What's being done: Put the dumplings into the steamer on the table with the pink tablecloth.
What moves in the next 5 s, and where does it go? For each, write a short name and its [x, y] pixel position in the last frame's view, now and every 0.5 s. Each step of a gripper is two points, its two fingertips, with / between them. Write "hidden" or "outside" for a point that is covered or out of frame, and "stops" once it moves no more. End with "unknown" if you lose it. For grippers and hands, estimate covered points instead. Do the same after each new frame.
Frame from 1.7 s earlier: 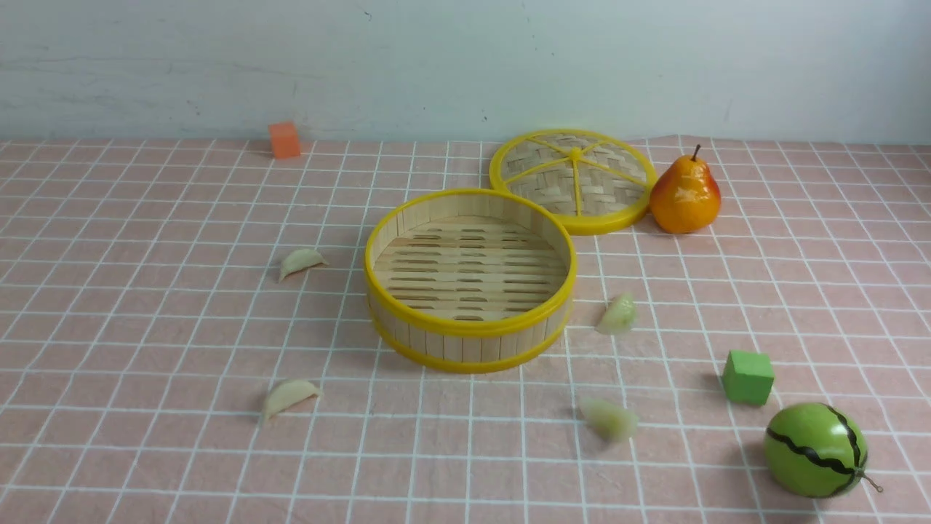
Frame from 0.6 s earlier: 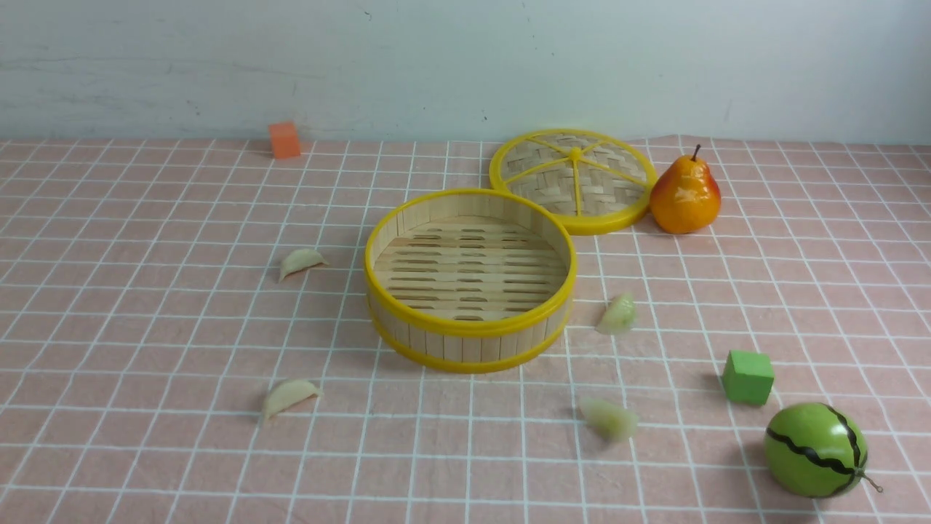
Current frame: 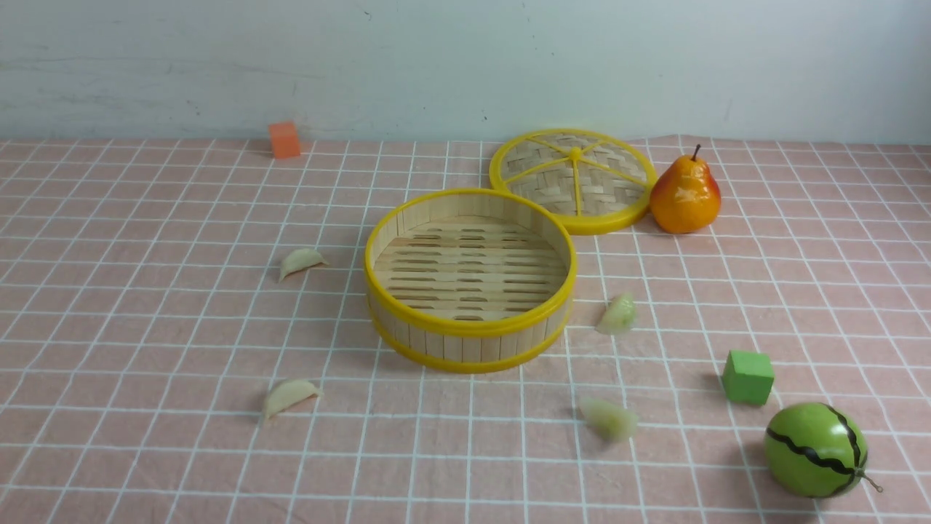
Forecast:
white dumpling: [301, 262] [301, 262] [301, 262] [301, 262] [301, 262] [304, 237] [307, 213] hidden [441, 259] [441, 259] hidden
white dumpling: [289, 396] [289, 396] [289, 396] [289, 396] [289, 396] [289, 396] [289, 396] [289, 396] [288, 397] [284, 400] [344, 356]
robot's left gripper: outside outside [130, 215]/[130, 215] [276, 216]/[277, 216] [283, 223]/[326, 241] [303, 251]/[319, 254] [370, 151]/[389, 152] [432, 236]/[460, 242] [282, 246]/[329, 259] [278, 365]/[312, 384] [298, 350]/[321, 357]
robot's right gripper: outside outside [902, 438]/[903, 437] [828, 422]/[830, 422] [815, 419]/[818, 419] [809, 417]/[812, 417] [807, 415]/[812, 414] [805, 427]/[812, 426] [804, 430]/[812, 428] [799, 428]/[809, 427] [795, 425]/[807, 423]

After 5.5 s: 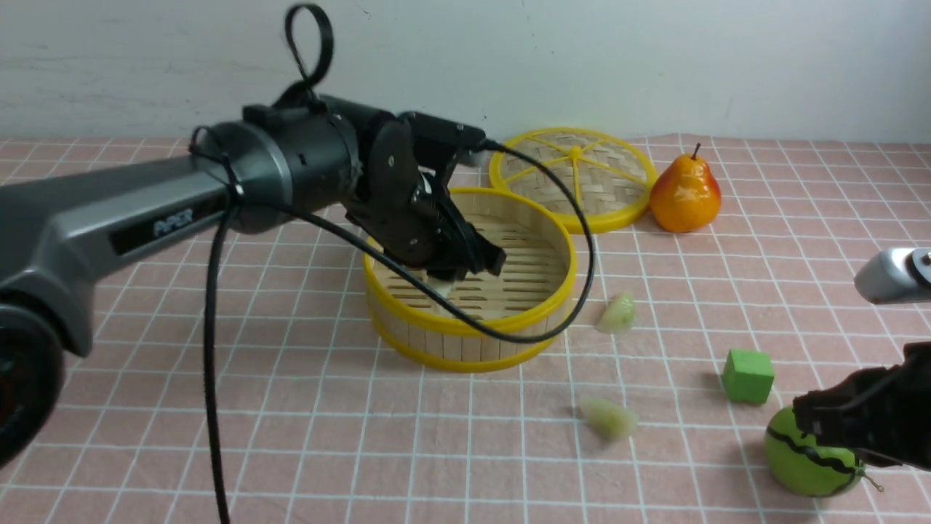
white dumpling: [447, 281] [451, 304] stops
pale green dumpling: [618, 314] [618, 314] [618, 314] [616, 331] [569, 300] [511, 256] stops
pale green dumpling: [610, 421] [610, 421] [610, 421] [610, 421] [610, 421] [610, 421] [610, 421] [596, 416] [593, 406] [577, 370] [512, 266]
robot's left gripper: [446, 261]/[468, 268] [422, 184]/[455, 195] [253, 245]/[253, 245] [86, 431]/[86, 431] [107, 417]/[107, 417] [116, 396]/[116, 396] [112, 406]/[112, 406] [126, 391]/[126, 391] stops
robot's right gripper: [796, 414]/[809, 412] [724, 368]/[761, 368] [608, 291]/[644, 292] [600, 315]/[621, 314] [604, 267]/[619, 259] [500, 233]/[516, 227] [520, 241]/[566, 215] [586, 449]/[626, 420] [587, 436]/[601, 420] [596, 375]/[606, 361] [515, 292]/[526, 280]

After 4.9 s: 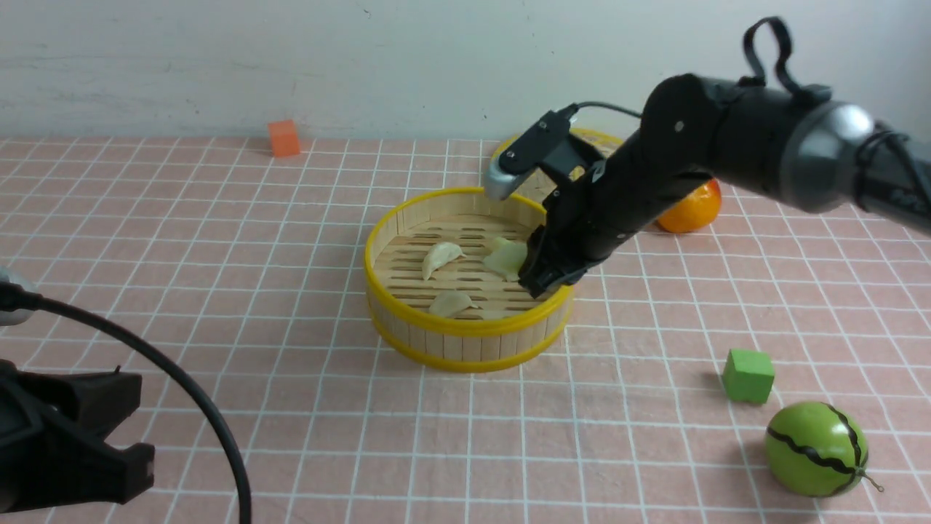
pale green dumpling: [512, 262] [511, 282] [515, 291] stops
robot's left gripper: [128, 389]/[128, 389] [128, 404]/[130, 405] [125, 407]/[129, 408] [125, 407]/[129, 408] [125, 407]/[129, 408] [120, 418]/[125, 419] [117, 422]/[125, 424] [114, 425]/[124, 427] [15, 412]/[29, 414] [3, 496]/[3, 496] outside
robot's right gripper: [526, 278]/[537, 266] [515, 298]/[545, 263] [710, 101]/[743, 82] [824, 304]/[824, 304] outside outside outside stops

